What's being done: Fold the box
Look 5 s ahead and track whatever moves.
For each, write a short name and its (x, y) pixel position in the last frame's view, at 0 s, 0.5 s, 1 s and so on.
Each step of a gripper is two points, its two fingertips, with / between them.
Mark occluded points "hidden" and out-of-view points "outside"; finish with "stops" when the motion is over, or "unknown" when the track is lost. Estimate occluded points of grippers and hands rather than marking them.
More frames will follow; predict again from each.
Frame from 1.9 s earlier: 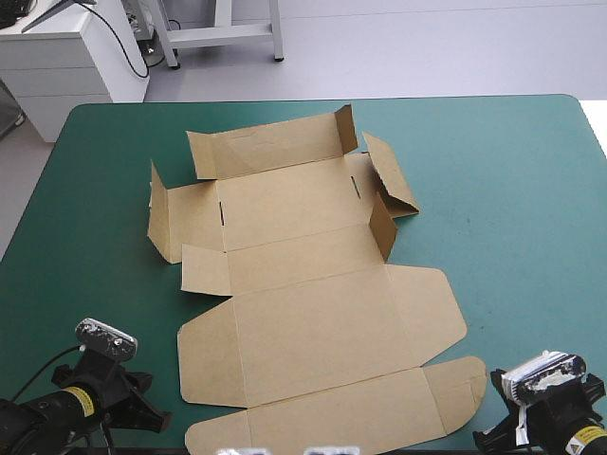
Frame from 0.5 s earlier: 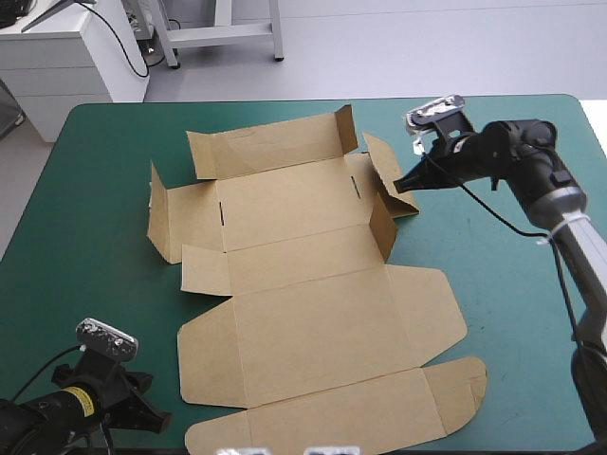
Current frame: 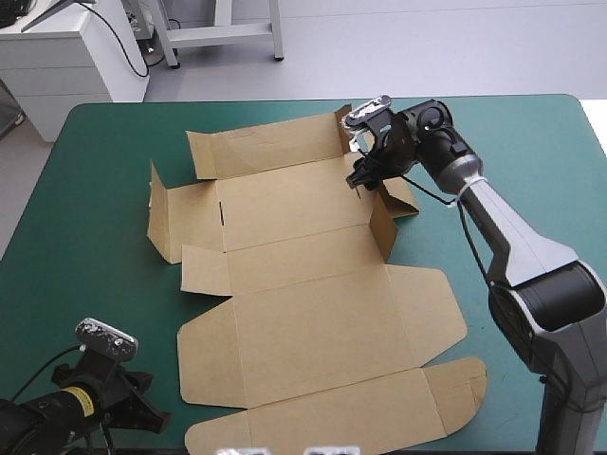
brown cardboard box: (318, 289) (318, 289) (318, 289) (318, 289) (318, 289) (316, 290) (318, 296) (325, 304) (330, 312) (316, 314) (305, 312)
right gripper: (371, 185)/(388, 172) (362, 197)/(397, 174) (366, 191)/(395, 173) (371, 186)/(392, 172) (377, 181)/(388, 174) (377, 176)/(382, 172) (367, 167)/(373, 162) (352, 160)/(357, 155) (331, 161)/(334, 156) (292, 174)/(294, 168) (261, 184)/(261, 179)

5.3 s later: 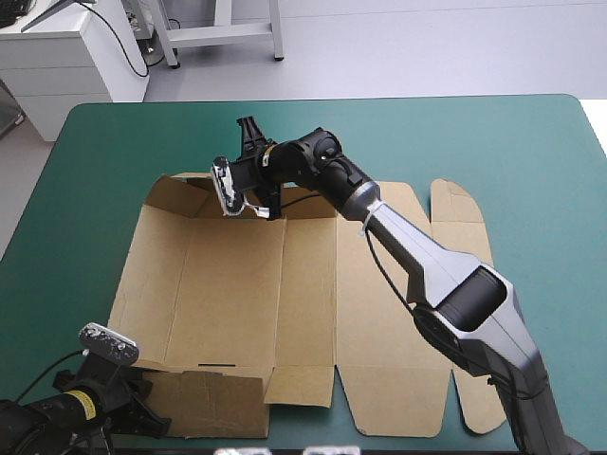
left gripper: (148, 383)/(150, 389) (148, 383)/(150, 389) (148, 383)/(150, 389) (148, 383)/(150, 389) (148, 383)/(150, 389) (148, 383)/(150, 389) (148, 383)/(150, 389) (148, 383)/(150, 389) (134, 361)/(136, 367) (116, 333)/(118, 338) (117, 288)/(118, 294)
right gripper: (249, 190)/(249, 184) (244, 198)/(242, 186) (249, 202)/(245, 163) (258, 195)/(257, 140) (302, 167)/(313, 124) (368, 162)/(386, 133) (424, 207)/(436, 188) (480, 252)/(486, 244) (501, 291)/(506, 285) (510, 327)/(515, 322) (514, 344)/(519, 338)

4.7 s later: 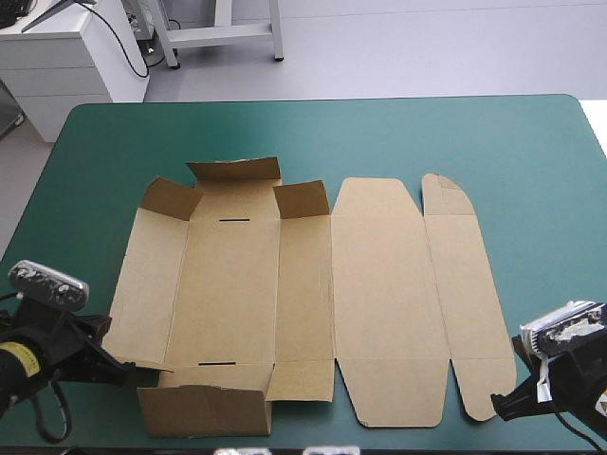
brown cardboard box: (303, 300) (303, 300) (303, 300) (303, 300) (303, 300) (303, 300) (303, 300) (306, 300) (313, 299) (326, 290) (351, 268)
left gripper: (108, 319)/(109, 325) (124, 263)/(125, 268) (58, 255)/(58, 261) (63, 261)/(49, 279) (117, 274)/(75, 291) (147, 299)/(115, 312) (163, 299)/(127, 310) (172, 307)/(142, 314) (162, 307)/(155, 311) (174, 278)/(168, 281) (207, 192)/(202, 188)

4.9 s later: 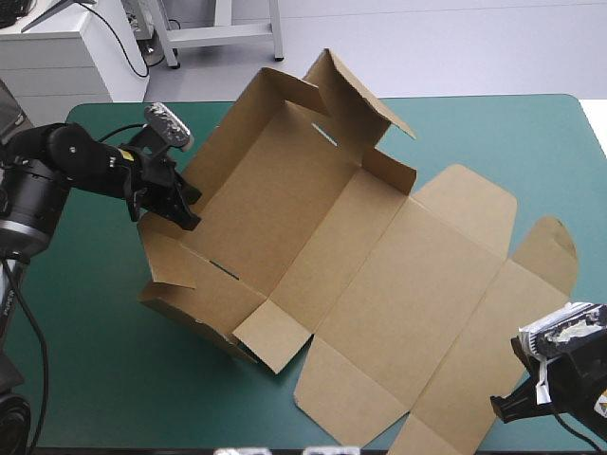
brown cardboard box: (354, 263) (336, 303) (335, 308) (325, 305) (321, 302) (320, 304) (320, 304) (320, 304) (319, 305) stops
left gripper: (200, 194)/(194, 191) (258, 175)/(256, 169) (268, 175)/(266, 168) (266, 179)/(266, 173) (271, 175)/(271, 167) (269, 181)/(270, 174) (267, 185)/(268, 178) stops
right gripper: (513, 345)/(518, 339) (513, 346)/(518, 340) (513, 341)/(518, 335) (512, 318)/(517, 312) (502, 289)/(506, 283) (488, 226)/(491, 220) (472, 158)/(474, 152) (446, 140)/(449, 134) (433, 161)/(437, 156) (429, 185)/(432, 179) (417, 205)/(422, 199)

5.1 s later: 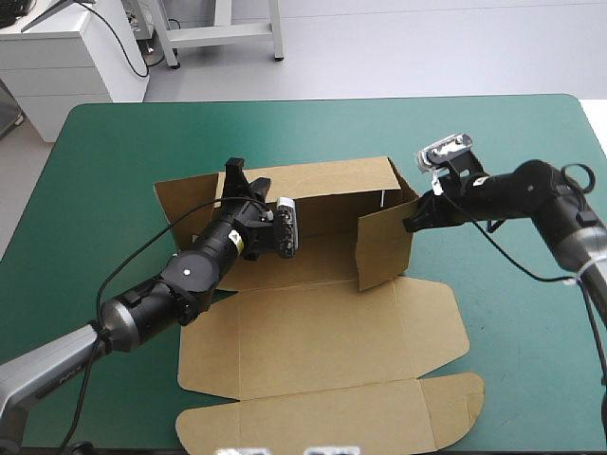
brown cardboard box: (315, 306) (314, 308) (313, 307) (312, 306) (312, 309) (311, 313) (321, 316) (331, 320) (333, 320) (334, 321) (338, 321)
left gripper: (267, 187)/(267, 180) (268, 188)/(269, 181) (268, 188)/(268, 181) (267, 189)/(268, 182) (272, 198)/(275, 180) (278, 210)/(286, 176) (309, 225)/(311, 198) (329, 237)/(326, 217) (256, 219)/(255, 208) (183, 201)/(185, 199) (119, 185)/(121, 190)
right gripper: (414, 209)/(419, 203) (404, 232)/(420, 217) (390, 231)/(410, 215) (376, 229)/(401, 213) (375, 225)/(394, 214) (378, 220)/(387, 215) (380, 217)/(388, 213) (382, 216)/(389, 211) (385, 219)/(392, 214) (388, 222)/(395, 217) (394, 224)/(401, 219)

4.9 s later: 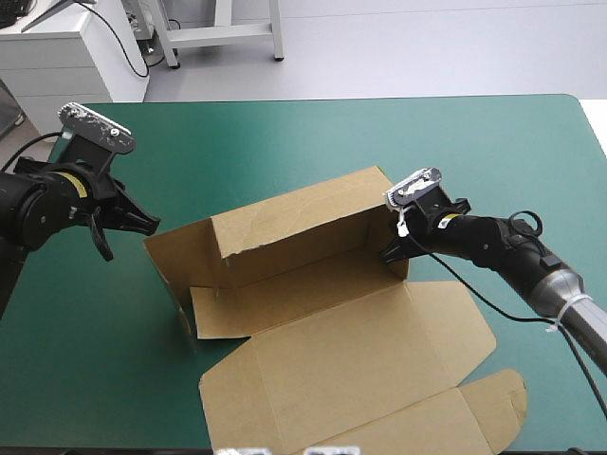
brown cardboard box: (336, 321) (353, 319) (355, 313) (357, 307) (359, 303) (364, 305) (368, 300) (368, 273) (385, 244) (393, 239) (393, 247)
left gripper: (119, 185)/(121, 191) (119, 184)/(121, 190) (118, 185)/(121, 191) (117, 187)/(120, 192) (117, 188)/(120, 193) (117, 188)/(120, 193) (116, 189)/(119, 195) (114, 198)/(117, 203) (103, 197)/(105, 203) (142, 195)/(143, 201) (208, 194)/(208, 200)
right gripper: (391, 225)/(398, 220) (419, 220)/(427, 215) (409, 207)/(416, 203) (398, 194)/(405, 190) (390, 187)/(397, 183) (397, 203)/(404, 199) (407, 211)/(414, 207) (425, 185)/(432, 181) (470, 157)/(477, 154) (487, 151)/(493, 149) (484, 158)/(490, 155)

